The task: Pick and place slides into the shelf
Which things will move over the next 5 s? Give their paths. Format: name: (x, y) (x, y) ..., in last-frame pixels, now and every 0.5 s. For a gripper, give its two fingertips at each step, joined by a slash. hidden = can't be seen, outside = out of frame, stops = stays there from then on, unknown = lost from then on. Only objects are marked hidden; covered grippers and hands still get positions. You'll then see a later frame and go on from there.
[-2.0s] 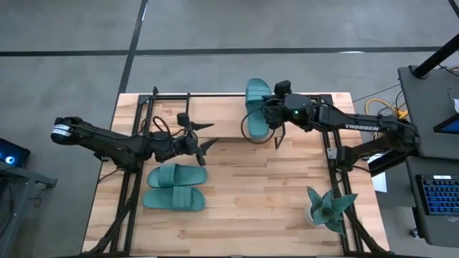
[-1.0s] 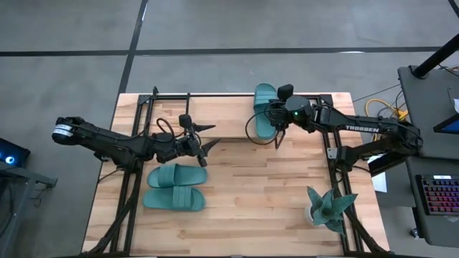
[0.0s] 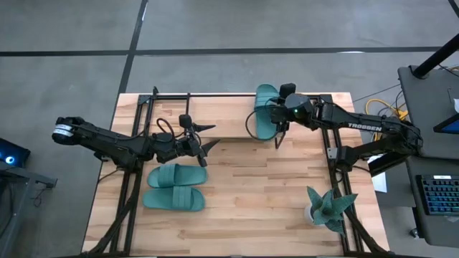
robot's right gripper: (270, 105)/(270, 101) (270, 106)/(271, 102) (266, 127)/(266, 123) (270, 127)/(270, 124) (268, 123)/(267, 115) (269, 111)/(268, 104) (269, 106)/(269, 99) (270, 103)/(270, 99) (268, 102)/(268, 102) stops

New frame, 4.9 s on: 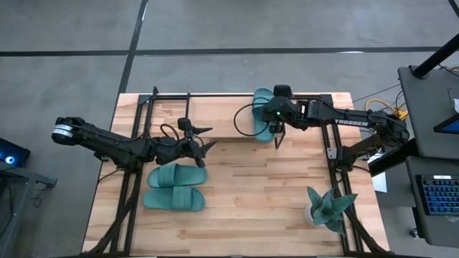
robot's right gripper: (268, 105)/(268, 104) (269, 107)/(269, 102) (270, 109)/(272, 102) (264, 115)/(264, 109) (269, 131)/(270, 124) (274, 151)/(274, 142) (273, 151)/(273, 141) (274, 143)/(274, 134) (275, 141)/(275, 135) (275, 139)/(275, 138) (272, 136)/(272, 135)

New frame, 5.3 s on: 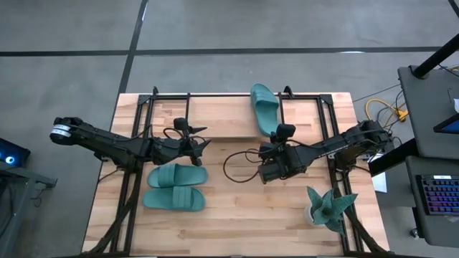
robot's right gripper: (271, 134)/(271, 133) (271, 129)/(271, 129) (272, 127)/(272, 127) (272, 131)/(272, 130) (271, 135)/(273, 129) (272, 141)/(274, 133) (265, 149)/(267, 141) (268, 154)/(272, 146) (268, 182)/(268, 174) (277, 177)/(275, 172) (281, 161)/(280, 157)

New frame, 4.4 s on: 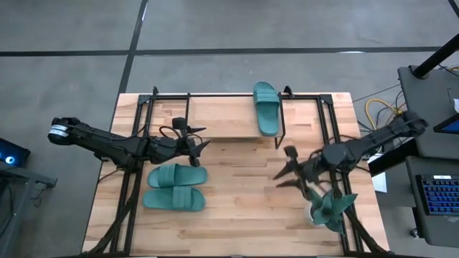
robot's left gripper: (206, 128)/(209, 139) (206, 129)/(210, 140) (214, 144)/(215, 157) (224, 148)/(227, 160) (226, 152)/(232, 162) (225, 152)/(233, 159) (225, 147)/(234, 152) (229, 140)/(238, 146) (232, 136)/(240, 142) (239, 135)/(246, 142) (239, 134)/(246, 141)
robot's right gripper: (276, 186)/(274, 180) (281, 160)/(281, 156) (279, 163)/(279, 159) stops

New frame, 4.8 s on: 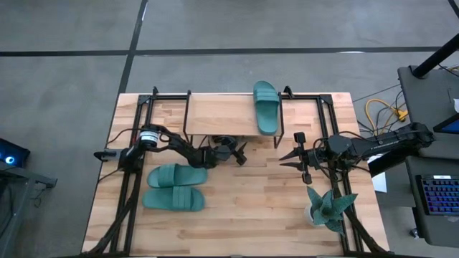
teal slide sandal: hidden hidden hidden (238, 140) (242, 147) (244, 155) (243, 164) (243, 164) (232, 141) (231, 118) (228, 107)
robot's left gripper: (239, 134)/(246, 141) (240, 135)/(245, 140) (244, 140)/(244, 140) (246, 147)/(246, 147) (249, 153)/(249, 153) (249, 159)/(249, 159) (247, 171)/(247, 171) (247, 172)/(247, 172) (242, 146)/(242, 146) (236, 116)/(236, 116) (238, 101)/(238, 101)

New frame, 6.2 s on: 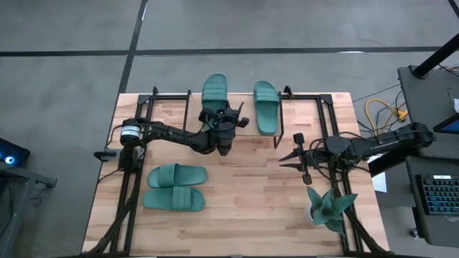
teal slide sandal: (214, 102) (215, 103) (216, 104) (219, 106) (223, 108) (226, 110) stops
robot's left gripper: (225, 100)/(225, 100) (226, 100)/(226, 101) (223, 100)/(230, 101) (223, 101)/(234, 105) (223, 102)/(234, 106) (237, 111)/(248, 119) (235, 134)/(238, 148) (203, 146)/(203, 148) (186, 145)/(186, 146) stops
robot's right gripper: (279, 165)/(278, 162) (279, 165)/(278, 162) (279, 165)/(278, 162) (279, 165)/(278, 162) (279, 165)/(278, 162) (279, 165)/(278, 162) (279, 164)/(278, 161) (277, 156)/(277, 152) (258, 136)/(259, 133) (239, 125)/(243, 115) (230, 115)/(233, 104)

